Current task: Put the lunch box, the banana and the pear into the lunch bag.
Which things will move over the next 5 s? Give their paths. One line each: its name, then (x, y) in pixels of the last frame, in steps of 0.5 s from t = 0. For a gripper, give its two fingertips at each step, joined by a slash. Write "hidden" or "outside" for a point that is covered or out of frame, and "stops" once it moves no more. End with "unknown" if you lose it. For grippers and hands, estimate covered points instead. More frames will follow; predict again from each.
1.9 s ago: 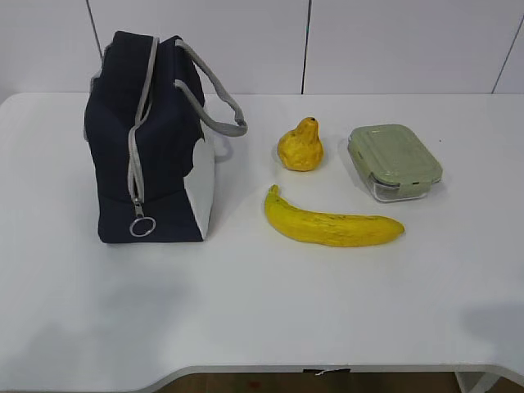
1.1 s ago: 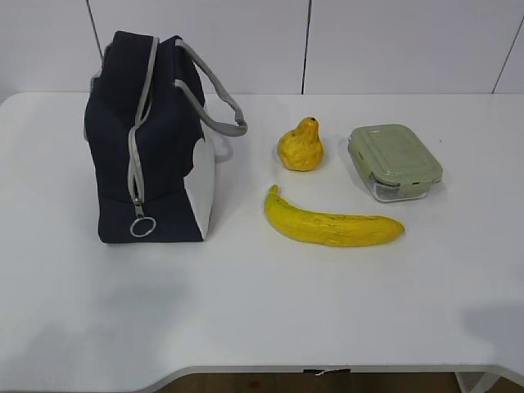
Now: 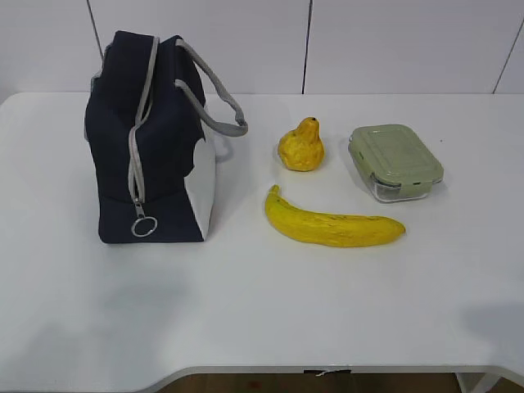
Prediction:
robot's right gripper: outside outside outside (511, 93)/outside (438, 70)/(472, 76) (432, 89)/(453, 101) (435, 134)/(458, 148) (425, 137)/(445, 152) (424, 134)/(444, 150) (419, 135)/(439, 151) (417, 137)/(437, 152)

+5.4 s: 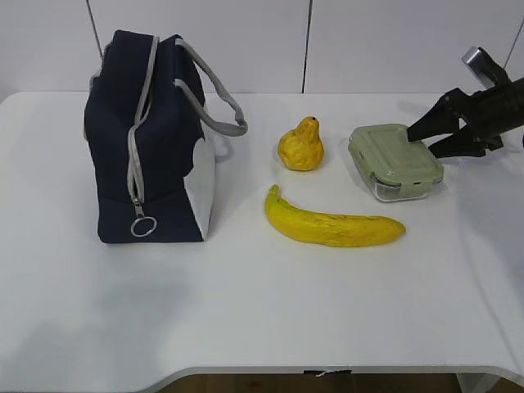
green-lidded lunch box: (395, 161) (393, 162) (392, 162) (391, 162) (386, 161) (386, 161) (385, 161) (383, 159) (385, 145) (390, 124) (394, 105)
robot's right gripper: (416, 138)/(436, 153) (409, 142)/(429, 157) (405, 147)/(425, 161) (405, 149)/(422, 161) (405, 147)/(419, 158) (405, 147)/(419, 158) (404, 145)/(417, 156) (403, 144)/(415, 156) (401, 140)/(414, 152) (408, 115)/(421, 129) (415, 85)/(429, 101)

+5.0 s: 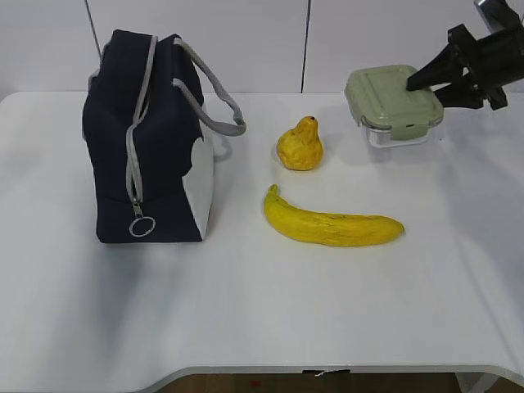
navy lunch bag: (151, 141) (150, 141) (150, 141) (149, 140) (144, 129) (146, 115) (153, 120) (159, 124) (161, 123) (157, 120) (154, 118)
green-lidded lunch box: (394, 105) (394, 104) (395, 104) (395, 104) (399, 88) (385, 55) (325, 33) (272, 37) (243, 56) (218, 75) (193, 94)
robot's left gripper: outside (61, 31)/(88, 11) (112, 67)/(139, 53) (123, 68)/(129, 65) (133, 62)/(133, 62) (124, 31)/(124, 31) (141, 34)/(141, 34) (143, 38)/(144, 38) (153, 38)/(153, 38) (164, 30)/(164, 30) (179, 20)/(179, 19)
robot's right gripper: (415, 86)/(429, 102) (416, 84)/(429, 99) (416, 84)/(429, 100) (416, 84)/(429, 100) (420, 70)/(434, 87) (426, 22)/(441, 44) (339, 8)/(357, 31) outside/(316, 19) (250, 31)/(276, 50) (223, 45)/(249, 60) (176, 57)/(205, 68)

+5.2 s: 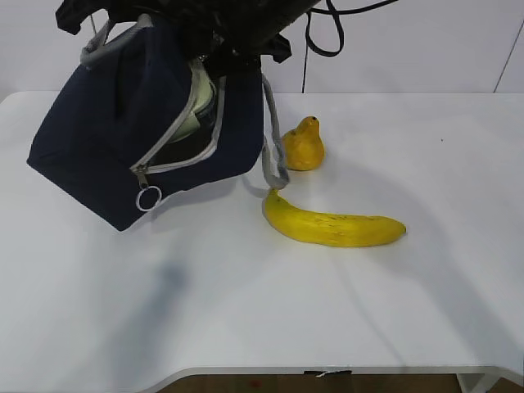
navy lunch bag: (153, 117) (158, 109) (177, 120) (197, 136) (174, 128) (161, 127) (159, 129) (153, 131) (149, 131) stops
green-lidded lunch box: (185, 101) (178, 95) (188, 128) (201, 170) (178, 167) (168, 167) (167, 168) stops
robot's left gripper: (182, 16)/(183, 16) (189, 5)/(189, 5) (188, 4)/(188, 4) (160, 8)/(160, 8) (128, 31)/(128, 31) (112, 43)/(112, 43) (109, 51)/(110, 51) (99, 58)/(99, 57) (91, 60)/(91, 60) (84, 66)/(85, 66) (86, 62)/(86, 62)
robot's right gripper: (176, 57)/(205, 68) (175, 48)/(204, 59) (158, 59)/(190, 75) (161, 61)/(195, 74) (220, 44)/(258, 47) (225, 59)/(261, 63) (220, 84)/(255, 89) (258, 57)/(292, 60) (308, 94)/(343, 90) (346, 155)/(374, 139) (365, 192)/(382, 168)

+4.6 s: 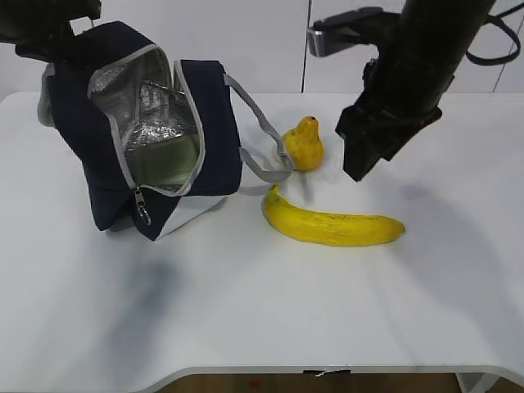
yellow banana: (329, 226) (329, 226) (329, 226) (329, 226) (329, 226) (330, 226) (331, 226) (333, 227) (357, 215) (399, 165) (354, 134)
robot's left gripper: (85, 67)/(85, 67) (86, 62)/(86, 62) (87, 58)/(88, 58) (88, 58)/(88, 58) (88, 58)/(88, 58) (88, 58)/(89, 58) (89, 57)/(89, 57) (89, 56)/(89, 56) (89, 55)/(90, 55) (93, 54)/(93, 54) (97, 53)/(97, 53)
robot's right gripper: (354, 173)/(381, 156) (367, 193)/(380, 167) (361, 219)/(365, 192) (343, 216)/(346, 184) (331, 232)/(333, 200) (326, 242)/(327, 211) (325, 236)/(326, 216) (328, 239)/(328, 220) (352, 229)/(350, 210) (394, 180)/(390, 159) (344, 142)/(350, 123)

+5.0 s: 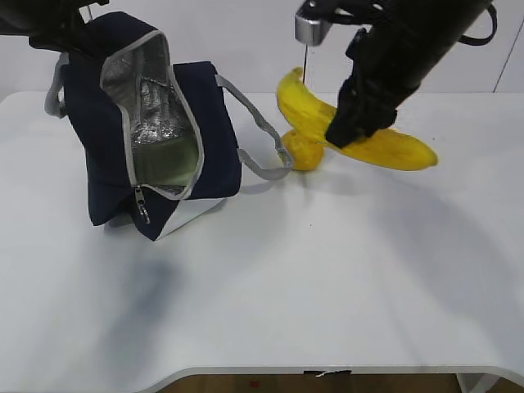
navy lunch bag: (151, 130) (161, 129) (164, 128) (163, 128) (162, 130) (162, 131) (160, 129) stops
yellow banana: (350, 132) (244, 45) (195, 70) (162, 104) (157, 109) (165, 122) (168, 128) stops
robot's left gripper: (97, 53)/(98, 53) (121, 49)/(122, 49) (129, 46)/(129, 46) (131, 44)/(131, 44) (133, 43)/(133, 43) (132, 42)/(133, 42) (130, 43)/(131, 43) (122, 46)/(122, 46) (118, 48)/(118, 48) stops
robot's right gripper: (334, 136)/(342, 117) (225, 7)/(246, 6) (186, 46)/(206, 53) (155, 90)/(174, 95) (153, 96)/(172, 100) (127, 99)/(147, 100) (153, 100)/(177, 97) (249, 76)/(277, 70) (300, 86)/(327, 83) (304, 113)/(335, 112) (300, 113)/(329, 115)

